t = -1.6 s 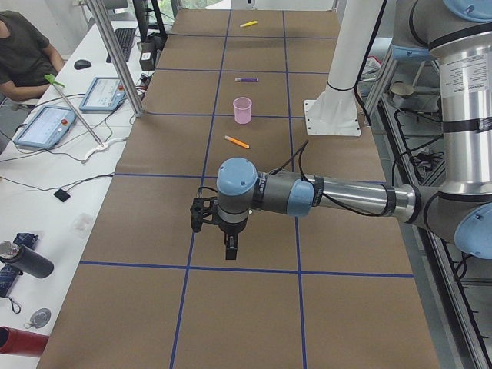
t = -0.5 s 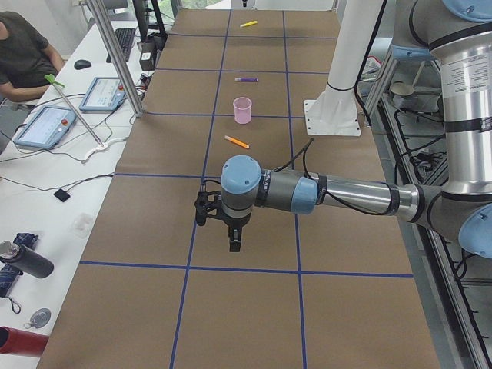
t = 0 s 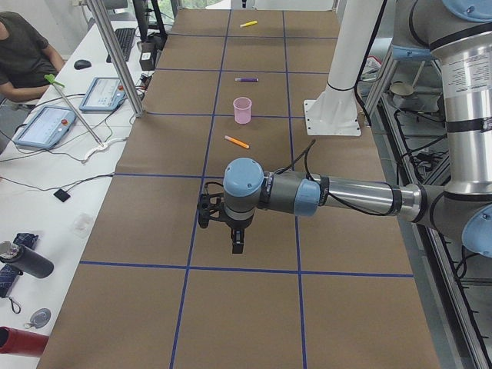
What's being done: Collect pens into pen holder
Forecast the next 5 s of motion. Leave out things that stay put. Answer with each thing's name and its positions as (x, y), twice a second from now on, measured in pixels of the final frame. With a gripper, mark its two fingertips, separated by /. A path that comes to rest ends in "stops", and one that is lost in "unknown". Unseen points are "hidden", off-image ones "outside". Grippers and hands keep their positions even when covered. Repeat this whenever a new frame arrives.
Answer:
robot's right gripper: (245, 9)/(246, 3) (246, 15)/(246, 9) (248, 18)/(247, 12) (250, 22)/(246, 16) (250, 24)/(245, 19) (250, 25)/(246, 20) stops

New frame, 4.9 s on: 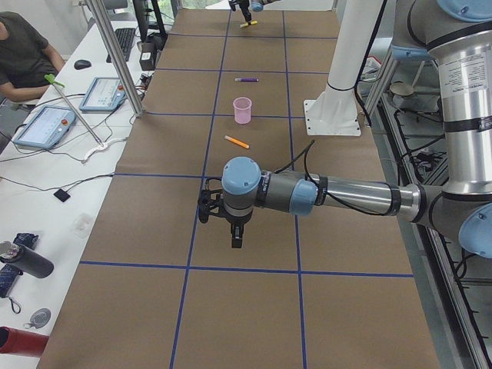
yellow pen: (248, 24) (248, 24) (248, 24) (248, 24) (244, 23) (238, 28) (231, 36) (228, 51) (227, 69) (231, 78) (236, 85)
robot's left gripper: (236, 242)/(237, 215) (236, 242)/(237, 215) (236, 242)/(238, 215) (236, 242)/(238, 215) (236, 242)/(238, 215) (237, 234)/(239, 207) (231, 210)/(238, 186) (218, 192)/(229, 172) (213, 192)/(225, 174) stops
robot's right gripper: (251, 26)/(248, 23) (250, 26)/(248, 23) (250, 27)/(247, 24) (250, 27)/(248, 25) (246, 26)/(246, 25) (237, 23)/(236, 23) (228, 34)/(228, 33) (226, 52)/(227, 51) (225, 72)/(226, 71) (228, 81)/(228, 81) (235, 87)/(235, 86)

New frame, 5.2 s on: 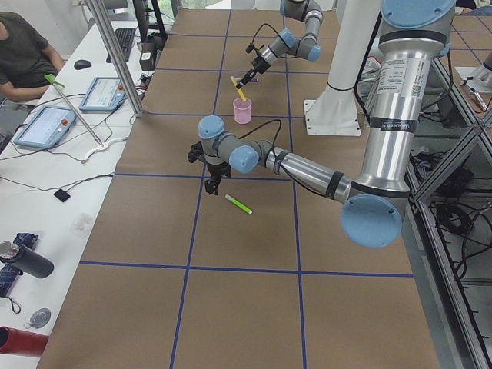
yellow pen: (238, 88) (241, 108) (241, 110) (241, 109) (241, 109) (241, 109) (241, 109) (241, 109) (241, 109) (241, 109) hidden
green pen: (238, 204) (238, 204) (238, 204) (238, 204) (238, 204) (238, 204) (238, 204) (238, 202) (236, 190) (235, 173) (237, 132)
robot's left gripper: (216, 194)/(228, 177) (218, 194)/(230, 177) (218, 192)/(232, 179) (222, 203)/(239, 192) (232, 204)/(245, 191) (232, 205)/(244, 191) (231, 205)/(242, 194) (233, 205)/(239, 199) (232, 201)/(235, 198) (228, 172)/(230, 169) (230, 130)/(232, 128)
robot's right gripper: (237, 89)/(237, 88) (236, 93)/(237, 92) (235, 87)/(236, 84) (232, 77)/(233, 74) (232, 72)/(233, 69) (232, 71)/(234, 68) (232, 71)/(234, 68) (232, 71)/(234, 68) (232, 71)/(234, 68) (233, 68)/(235, 66) (235, 67)/(236, 64)

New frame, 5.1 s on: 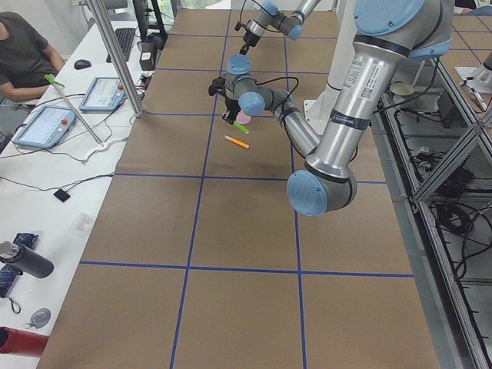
green pen: (237, 125) (237, 111) (238, 98) (239, 95) (240, 101) (242, 108) hidden hidden hidden hidden hidden
robot's left gripper: (231, 124)/(233, 122) (236, 96)/(238, 94) (234, 89)/(236, 87) (236, 91)/(238, 89) (235, 92)/(237, 90) (232, 93)/(240, 84) (223, 102)/(232, 89) (212, 126)/(219, 110) (210, 133)/(216, 117) stops
robot's right gripper: (235, 66)/(236, 64) (234, 63)/(235, 61) (232, 62)/(233, 60) (232, 63)/(233, 60) (232, 63)/(233, 61) (232, 67)/(234, 63) (239, 74)/(240, 70) (242, 75)/(242, 70) (242, 78)/(242, 73) stops

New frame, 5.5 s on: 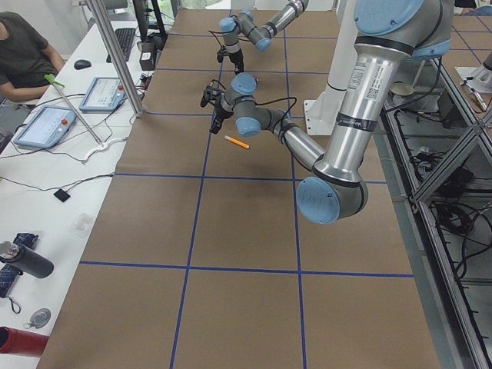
purple pen: (247, 80) (247, 80) (247, 80) hidden (239, 68) (238, 71) (241, 81) hidden hidden hidden hidden
robot's left gripper: (211, 131)/(217, 115) (212, 131)/(217, 115) (212, 131)/(218, 114) (212, 130)/(218, 113) (217, 128)/(222, 111) (222, 134)/(227, 117) (223, 138)/(228, 121) (224, 139)/(229, 122) (225, 141)/(230, 124) (225, 134)/(233, 121) (231, 141)/(242, 131)
robot's right gripper: (243, 82)/(244, 77) (244, 83)/(245, 78) (245, 83)/(245, 79) (245, 81)/(245, 79) (237, 68)/(238, 67) (237, 73)/(238, 73) (240, 84)/(241, 83) (240, 90)/(241, 89) (242, 91)/(243, 89) (242, 87)/(245, 84) (239, 81)/(241, 77)

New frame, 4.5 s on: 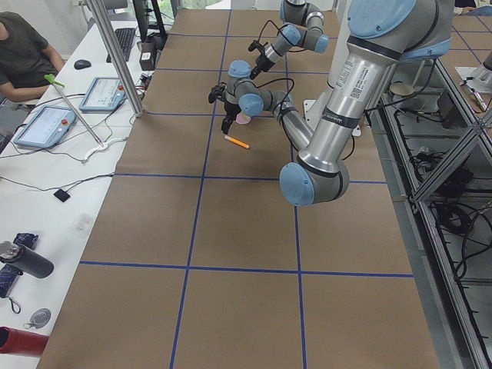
orange pen: (237, 142) (237, 142) (237, 142) (237, 142) (237, 142) (237, 142) (236, 142) (235, 140) (234, 139) (231, 124) (227, 108)
robot's left gripper: (226, 134)/(233, 121) (232, 141)/(243, 132) (236, 143)/(247, 133) (234, 145)/(245, 135) (231, 144)/(240, 136) (231, 143)/(238, 136) (231, 144)/(237, 138) (231, 144)/(236, 139) (231, 139)/(233, 137) (225, 120)/(227, 118) (221, 106)/(223, 104)
robot's right gripper: (242, 87)/(245, 83) (239, 80)/(241, 76) (238, 74)/(241, 70) (239, 65)/(242, 60) (241, 61)/(243, 57) stops

